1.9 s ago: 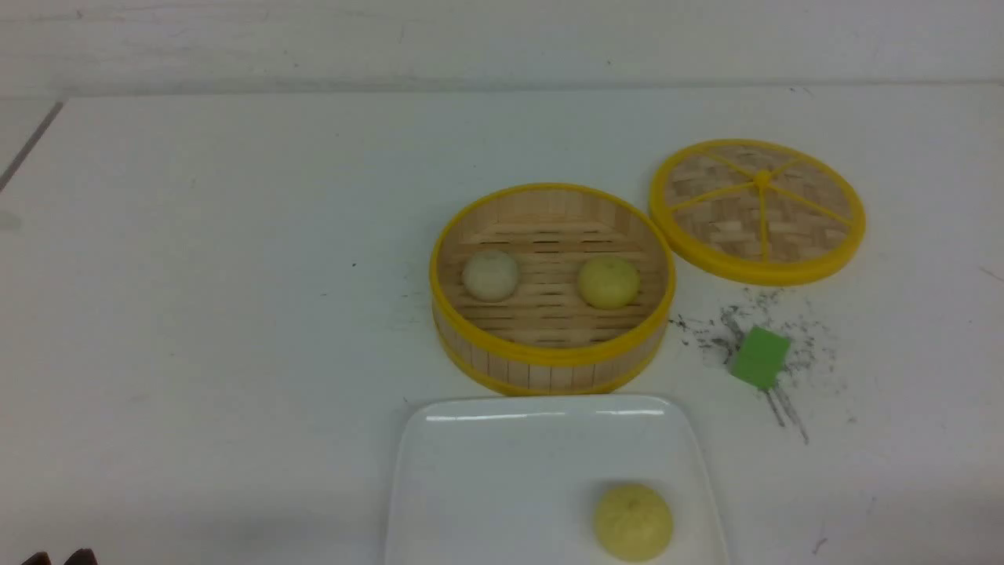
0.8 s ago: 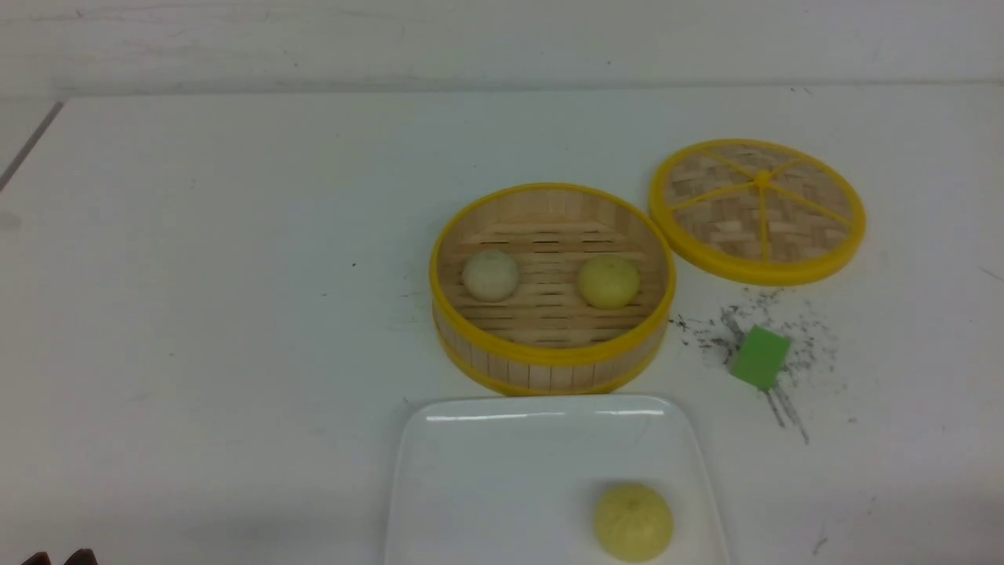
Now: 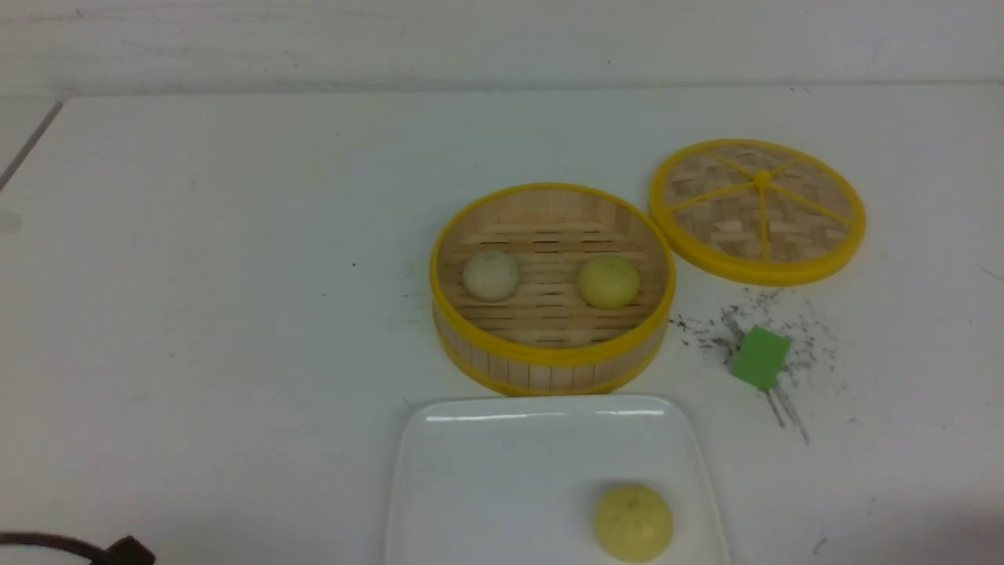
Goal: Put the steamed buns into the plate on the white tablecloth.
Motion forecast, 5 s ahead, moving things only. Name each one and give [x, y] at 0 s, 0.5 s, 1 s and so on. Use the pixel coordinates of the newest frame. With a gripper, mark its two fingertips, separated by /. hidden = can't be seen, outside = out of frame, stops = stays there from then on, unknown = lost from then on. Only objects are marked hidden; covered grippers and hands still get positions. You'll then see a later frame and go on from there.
yellow steamed bun: [609, 282] [609, 282] [609, 282] [609, 282] [609, 282] [616, 276] [652, 245] [668, 345] hidden hidden [577, 563]
robot's left gripper: outside/[127, 558] [120, 535]/[120, 510] outside [229, 467]/[239, 463] [289, 486]/[302, 482] [281, 491]/[311, 482] [279, 492]/[313, 481] [266, 496]/[301, 487] [258, 460]/[289, 452] [256, 450]/[287, 443] [261, 447]/[292, 439]
robot's right gripper: outside outside outside [1002, 482]/[1002, 482] [669, 343]/[690, 334] [599, 262]/[635, 250] [605, 272]/[616, 269] [683, 271]/[687, 270] outside outside [547, 536]/[599, 484]

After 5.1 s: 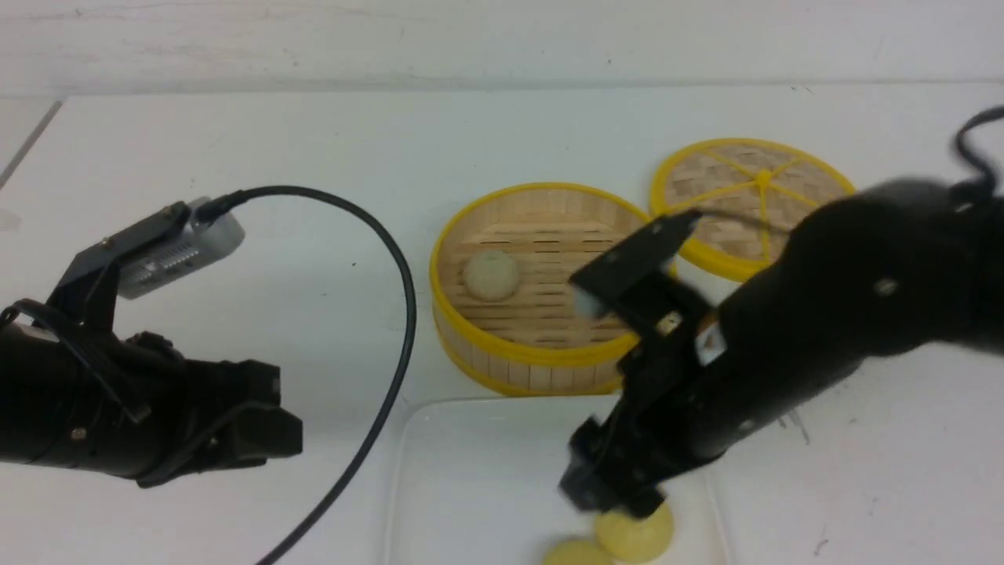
white steamed bun: [491, 275] [491, 275] [491, 275] [491, 275] [492, 275] [498, 219] [473, 224] [466, 409] [529, 497] [511, 495] [515, 496]
robot's left gripper: [265, 444]/[296, 435] [272, 340]/[303, 329] [435, 289]/[489, 284] [455, 262]/[509, 271] [468, 262]/[516, 271] [488, 259]/[493, 260] [451, 114]/[455, 115] [474, 442]/[486, 443] [513, 478]/[565, 489] [493, 369]/[552, 385] [502, 333]/[526, 340]
robot's right gripper: [567, 501]/[621, 448] [995, 355]/outside outside outside outside outside outside outside outside outside outside

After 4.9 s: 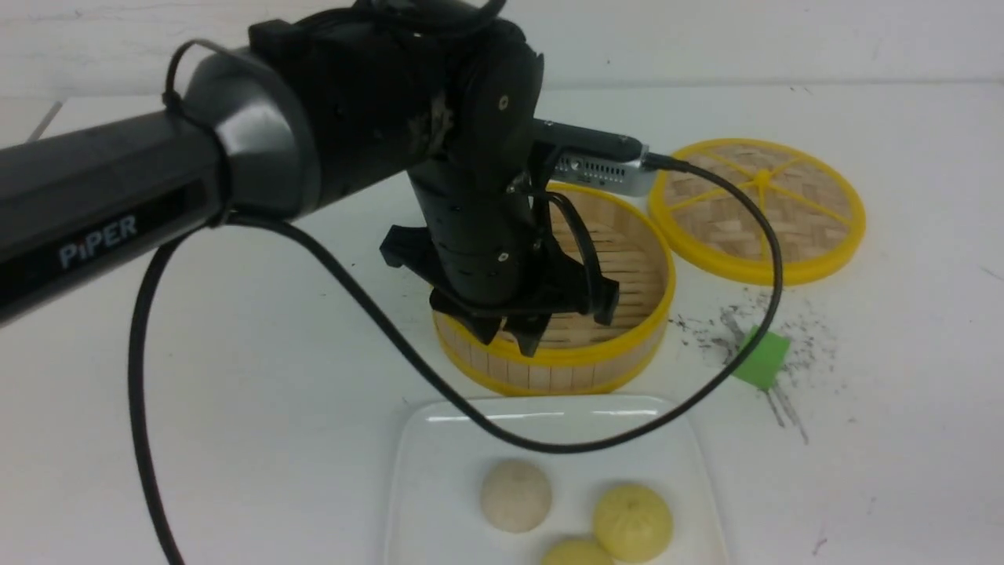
robot's left gripper: [496, 331]/[533, 342] [511, 335]/[511, 335] [510, 334]/[511, 335] [505, 327]/[508, 328] [505, 326]/[509, 327] [443, 270]/[448, 272] [265, 124]/[273, 126] [93, 380]/[102, 381] [326, 459]/[328, 459] [332, 444]/[336, 445] [271, 489]/[276, 491]

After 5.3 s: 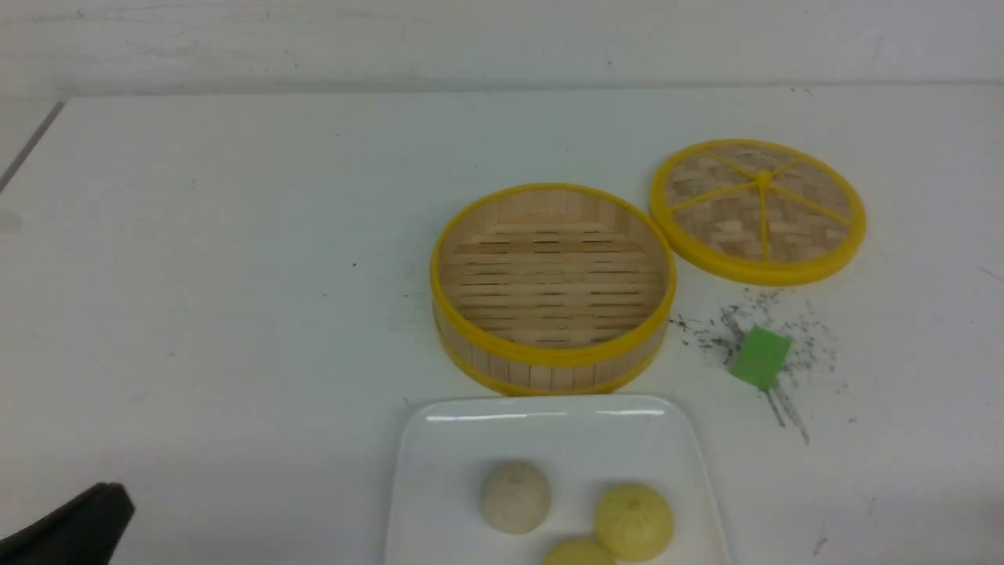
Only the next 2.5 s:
robot's left gripper: [115, 499]/[123, 500] outside outside outside stops

